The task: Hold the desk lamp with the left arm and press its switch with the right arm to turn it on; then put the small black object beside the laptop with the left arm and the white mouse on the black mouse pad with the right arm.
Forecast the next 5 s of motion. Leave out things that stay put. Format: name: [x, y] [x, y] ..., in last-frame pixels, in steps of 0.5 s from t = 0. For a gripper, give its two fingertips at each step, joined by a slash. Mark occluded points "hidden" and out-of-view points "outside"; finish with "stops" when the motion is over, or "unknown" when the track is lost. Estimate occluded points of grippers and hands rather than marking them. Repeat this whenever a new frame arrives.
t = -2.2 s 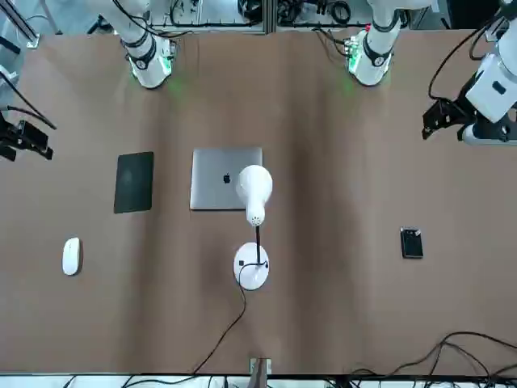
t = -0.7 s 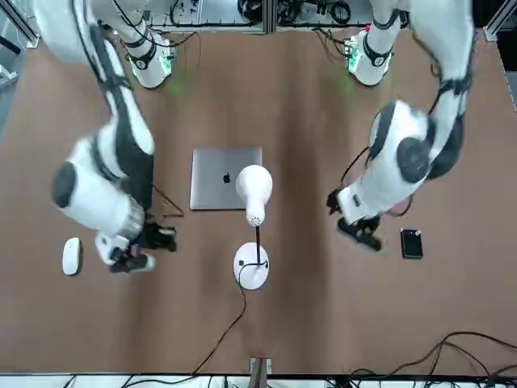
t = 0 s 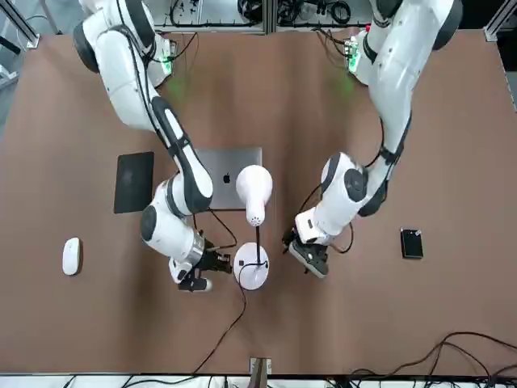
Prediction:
left gripper: [230, 272]/[231, 266] [234, 269]/[235, 263] [238, 264]/[237, 259] [242, 263]/[241, 258] stops
right gripper: [284, 251]/[306, 272] [268, 255]/[288, 276] [257, 255]/[275, 276] [252, 259]/[268, 275] [252, 259]/[261, 272] [254, 261]/[260, 272] stops

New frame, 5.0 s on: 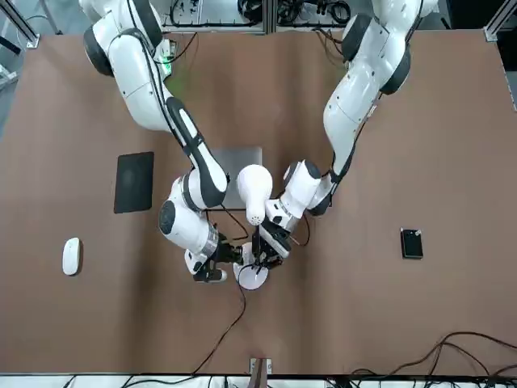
left gripper: [242, 263]/[242, 259] [242, 263]/[242, 259] [242, 263]/[242, 259] [246, 261]/[246, 257] [250, 258]/[250, 254] [251, 258]/[251, 254] [240, 258]/[240, 254] [216, 262]/[216, 257] [169, 268]/[168, 261] [124, 265]/[122, 255] [80, 262]/[76, 249]
right gripper: [254, 264]/[258, 272] [254, 264]/[258, 272] [254, 264]/[258, 272] [255, 264]/[259, 272] [256, 264]/[261, 272] [256, 264]/[261, 272] [255, 264]/[260, 272] [253, 262]/[261, 272] [250, 254]/[271, 273] [265, 242]/[286, 262] [281, 230]/[302, 251]

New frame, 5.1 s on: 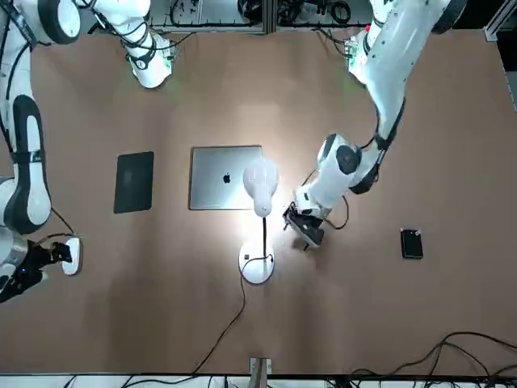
white mouse: [71, 256] [71, 256] [71, 256] [71, 256] [71, 256] [74, 255] [96, 232] [120, 201] [128, 186] [132, 183] [134, 185]
small black box: [412, 243] [412, 243] [412, 243] [412, 243] [412, 243] [412, 243] [411, 242] [391, 231] [335, 201] [301, 182] hidden
left gripper: [71, 262]/[66, 247] [75, 257]/[70, 243] [78, 254]/[71, 240] [80, 256]/[67, 244] [78, 257]/[65, 247] [81, 255]/[66, 249] [104, 234]/[88, 227] [127, 202]/[113, 196] [136, 187]/[121, 182] [140, 183]/[125, 179] [142, 184]/[127, 180]
right gripper: [284, 228]/[305, 249] [331, 225]/[352, 245] [376, 226]/[397, 245] [399, 236]/[420, 251] [403, 238]/[422, 249] [402, 241]/[421, 247] [402, 239]/[420, 245] [382, 228]/[400, 234] [326, 199]/[344, 204] [288, 180]/[305, 184] [280, 179]/[298, 183]

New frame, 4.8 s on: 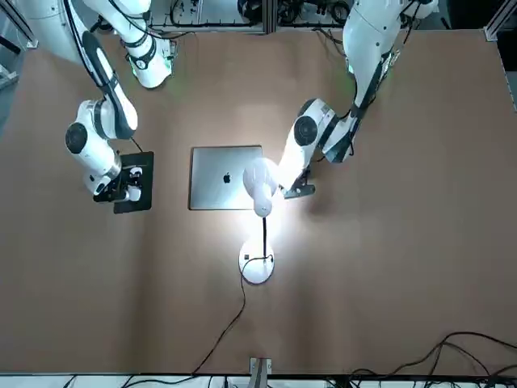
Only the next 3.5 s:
left gripper: [142, 184]/[128, 180] [141, 183]/[125, 179] [141, 186]/[123, 176] [115, 206]/[104, 192] [85, 204]/[80, 192] [55, 202]/[56, 192] [42, 181]/[44, 172] [36, 178]/[38, 169]
right gripper: [281, 179]/[299, 183] [278, 179]/[297, 183] [291, 178]/[309, 186] [346, 187]/[361, 192] [384, 163]/[393, 169] [421, 139]/[424, 146] [424, 127]/[425, 134] [425, 128]/[426, 136]

